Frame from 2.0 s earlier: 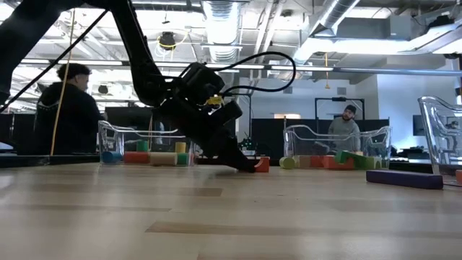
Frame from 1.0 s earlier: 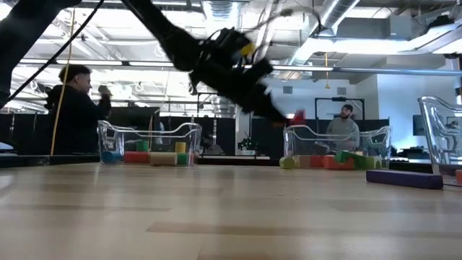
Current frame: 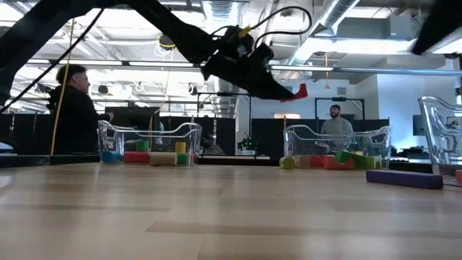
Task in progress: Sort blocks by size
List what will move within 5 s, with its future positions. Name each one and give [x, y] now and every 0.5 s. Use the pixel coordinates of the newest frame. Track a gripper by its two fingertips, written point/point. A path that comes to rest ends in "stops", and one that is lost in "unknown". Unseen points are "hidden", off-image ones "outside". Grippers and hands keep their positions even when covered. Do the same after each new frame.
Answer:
red arch block: [295, 93] [276, 52] [235, 20] [201, 23] [203, 31] [213, 38] [223, 46] [225, 46] [226, 45] [227, 43] [228, 36]
robot's left gripper: [290, 94]/[290, 93] [272, 57]/[265, 54] [234, 21]/[230, 19] [195, 27]/[191, 24] [205, 37]/[201, 32] [221, 53]/[218, 49] [224, 54]/[221, 51] [226, 46]/[225, 43] [226, 48]/[224, 45] [226, 50]/[224, 47] [226, 43]/[225, 39]
robot's right gripper: [417, 53]/[418, 52] [331, 44]/[341, 33] [321, 35]/[331, 24] [318, 11]/[321, 12] [287, 33]/[283, 36] [245, 40]/[245, 43] [233, 44]/[234, 49] [234, 47]/[234, 53] [232, 37]/[234, 44] [227, 19]/[229, 28] [227, 21]/[229, 30]

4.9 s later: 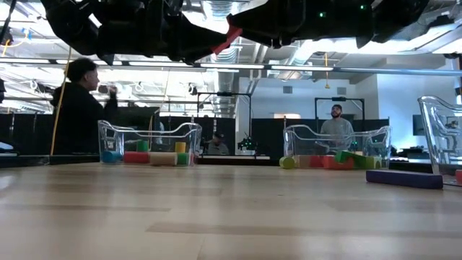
red arch block: [228, 37] [226, 35] [226, 40] [260, 51] [311, 98] [327, 135] [328, 150] [326, 152] stops
robot's left gripper: [226, 43]/[225, 39] [227, 41]/[225, 37] [227, 44]/[225, 39] [205, 51]/[205, 49] [178, 98]/[174, 96] [194, 141]/[187, 144] [195, 149]/[189, 152] [194, 149]/[188, 152] stops
robot's right gripper: [227, 21]/[229, 30] [227, 23]/[229, 29] [227, 26]/[229, 30] [257, 37]/[258, 39] [313, 91]/[319, 90] [326, 139]/[333, 138] [317, 129]/[328, 128] [313, 112]/[321, 113] [320, 93]/[318, 104] [345, 129]/[341, 132] [381, 167]/[374, 167]

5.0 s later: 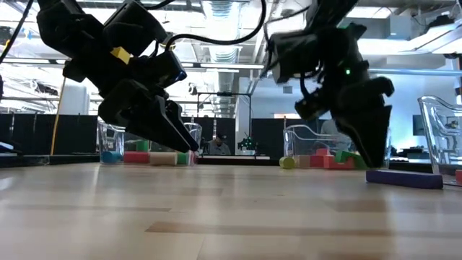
long purple block: [404, 179] [404, 177] [404, 176] [408, 176] [409, 164] [396, 135] [385, 112] hidden hidden hidden hidden
robot's right gripper: [381, 167]/[374, 167] [374, 175]/[369, 178] [375, 175]/[370, 177] [393, 183]/[385, 182] [399, 186]/[394, 186] [371, 160]/[366, 163] [360, 109]/[355, 111] [435, 78]/[426, 78] outside outside outside

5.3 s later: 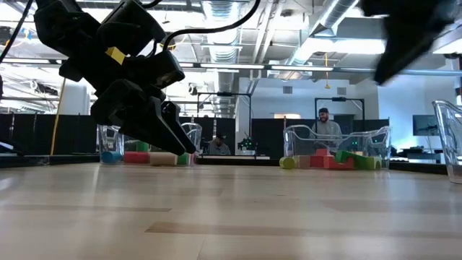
yellow-green cylinder block: [287, 162] [287, 162] [288, 162] [287, 162] [280, 162] [272, 162] [259, 162] [247, 162] [241, 162] stops
robot's left gripper: [192, 149]/[182, 152] [192, 149]/[182, 152] [194, 146]/[185, 149] [194, 146]/[185, 149] [195, 146]/[185, 148] [195, 146]/[185, 148] [209, 128]/[205, 130] [219, 118]/[226, 115] [235, 135]/[245, 131] [233, 140]/[245, 139] [218, 87]/[225, 83]
robot's right gripper: [377, 82]/[381, 85] [281, 132]/[292, 129] [275, 160]/[287, 156] [279, 159]/[291, 155] [276, 162]/[289, 159] [264, 146]/[276, 145] [265, 144]/[277, 143] [278, 151]/[289, 146] [306, 150]/[316, 142] [324, 149]/[333, 141] [286, 144]/[297, 138]

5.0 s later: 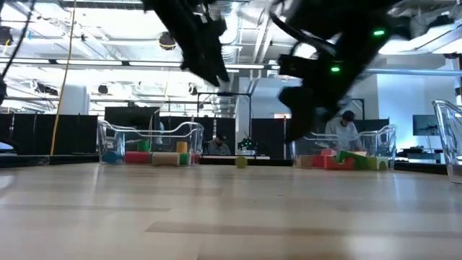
yellow-green cylinder block: [241, 162] [247, 162] [255, 162] [266, 162] [275, 162] [285, 162] [298, 163] [305, 163] [314, 164] [327, 165] [340, 166]
clear bin with arch blocks: [342, 148] [342, 148] [340, 147] [349, 145] [353, 148] stops
robot's left gripper: [218, 87]/[225, 83] [166, 65]/[164, 55] [168, 112]/[168, 104] [175, 124]/[176, 116] [177, 122]/[177, 115] [180, 120]/[181, 112] stops
robot's right gripper: [286, 144]/[297, 138] [240, 123]/[250, 124] [249, 135]/[259, 141] [249, 135]/[258, 138] [247, 108]/[253, 111] [266, 143]/[269, 141] [272, 143]/[270, 138] [290, 157]/[284, 152] [306, 159]/[299, 156] [309, 161]/[300, 159] [317, 137]/[308, 135]

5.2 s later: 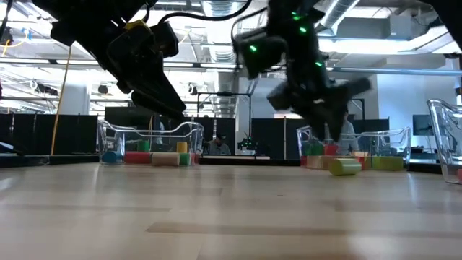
yellow-green cylinder block: [345, 167] [364, 168] [366, 169] [338, 148] [289, 105] [238, 46] [219, 29] [210, 19] [208, 15] stops
robot's left gripper: [182, 118]/[182, 109] [184, 115]/[184, 106] [185, 114]/[184, 105] [188, 111]/[187, 102] [198, 97]/[193, 91] [215, 39]/[207, 38] [216, 15]/[202, 11] outside outside outside outside
robot's right gripper: [337, 140]/[322, 138] [384, 168]/[357, 163] [393, 177]/[366, 172] [384, 174]/[366, 171] [309, 122]/[295, 120] [247, 66]/[237, 67] [221, 45]/[213, 47] [224, 48]/[217, 50] [214, 35]/[208, 39] [209, 29]/[204, 34] [211, 30]/[205, 35]

